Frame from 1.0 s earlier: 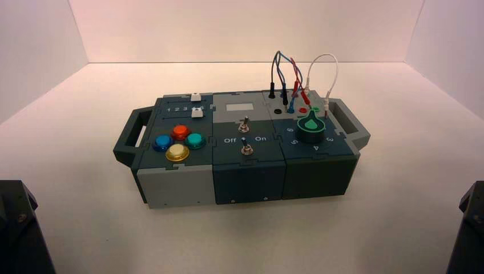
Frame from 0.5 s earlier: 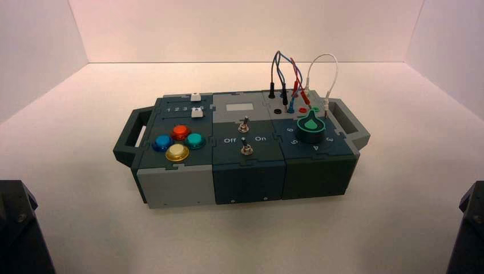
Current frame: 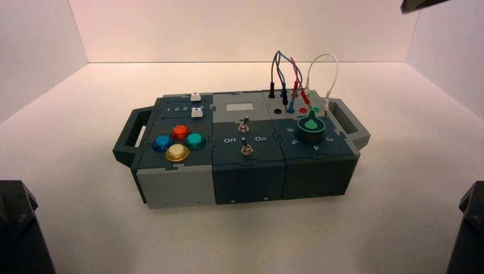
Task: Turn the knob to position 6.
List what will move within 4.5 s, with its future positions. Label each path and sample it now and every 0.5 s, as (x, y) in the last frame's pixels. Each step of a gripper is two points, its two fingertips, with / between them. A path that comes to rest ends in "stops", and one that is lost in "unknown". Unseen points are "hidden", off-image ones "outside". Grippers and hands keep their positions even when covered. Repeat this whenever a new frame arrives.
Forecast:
robot's left gripper: outside (135, 7)/(135, 7) (162, 31)/(162, 31) (163, 35)/(163, 35) stops
robot's right gripper: outside (398, 39)/(398, 39) (367, 69)/(367, 69) (336, 100)/(336, 100) (328, 108)/(328, 108) (321, 110)/(321, 110) (308, 113)/(308, 113) (301, 116)/(301, 116) (299, 115)/(299, 115) (295, 117)/(295, 117)

